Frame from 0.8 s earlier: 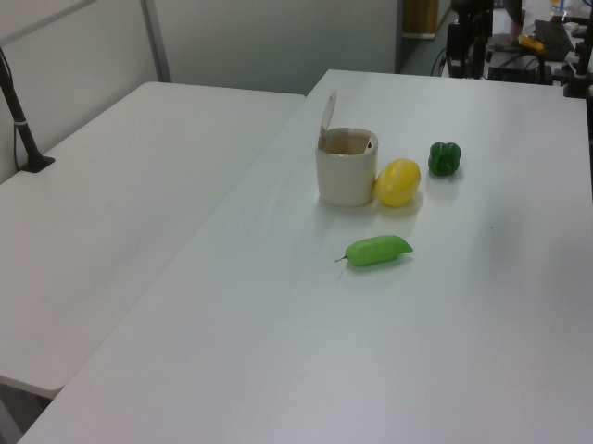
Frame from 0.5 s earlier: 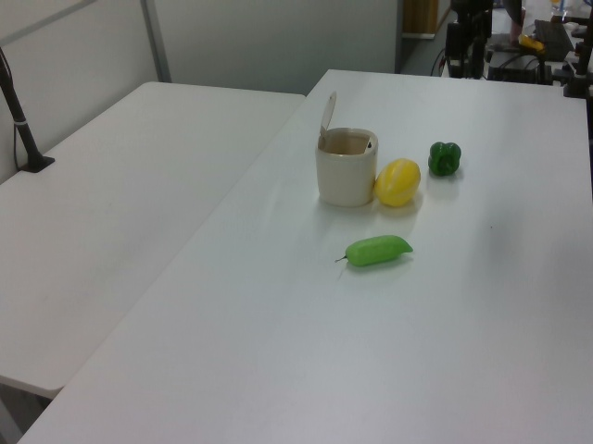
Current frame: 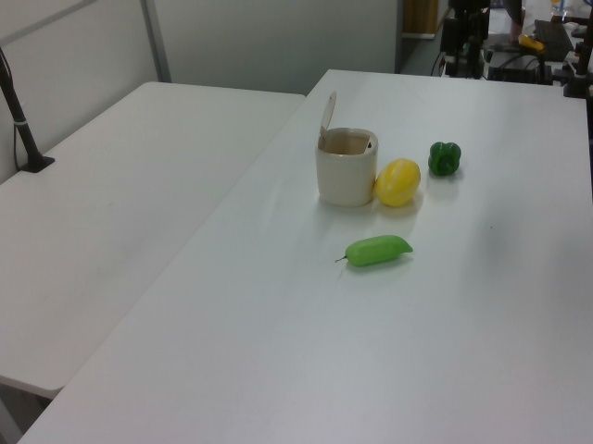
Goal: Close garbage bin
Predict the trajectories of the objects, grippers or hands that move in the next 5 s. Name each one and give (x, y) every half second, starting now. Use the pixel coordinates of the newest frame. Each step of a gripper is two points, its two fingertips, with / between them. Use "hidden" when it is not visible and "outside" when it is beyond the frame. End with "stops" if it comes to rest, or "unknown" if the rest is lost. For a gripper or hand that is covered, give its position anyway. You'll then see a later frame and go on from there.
white garbage bin lid: (328, 116) (328, 116) (328, 116) (328, 116) (328, 116) (328, 116) (328, 116) (330, 116) (340, 127) (345, 137) (347, 141)
gripper: (472, 65)/(451, 75) (467, 66)/(452, 73) (447, 72)/(447, 73) (414, 48)/(414, 48) (372, 50)/(372, 50) (331, 56)/(330, 56) (313, 73)/(313, 73) (318, 103)/(317, 103) (337, 125)/(337, 125) (349, 136)/(349, 136) (354, 142)/(354, 142)

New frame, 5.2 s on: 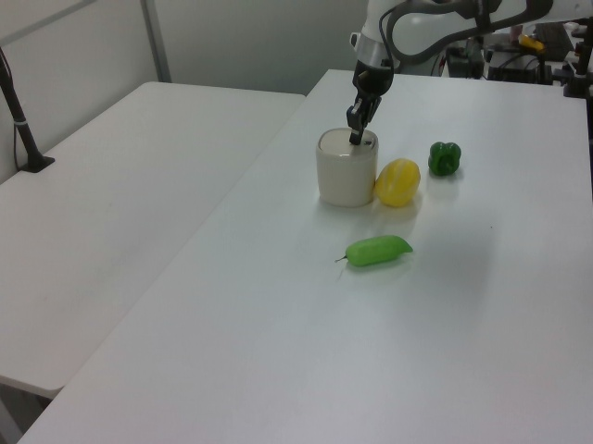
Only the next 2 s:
gripper: (354, 142)/(354, 143) (354, 141)/(354, 141) (382, 116)/(382, 116) (429, 90)/(429, 90) (464, 75)/(453, 81)

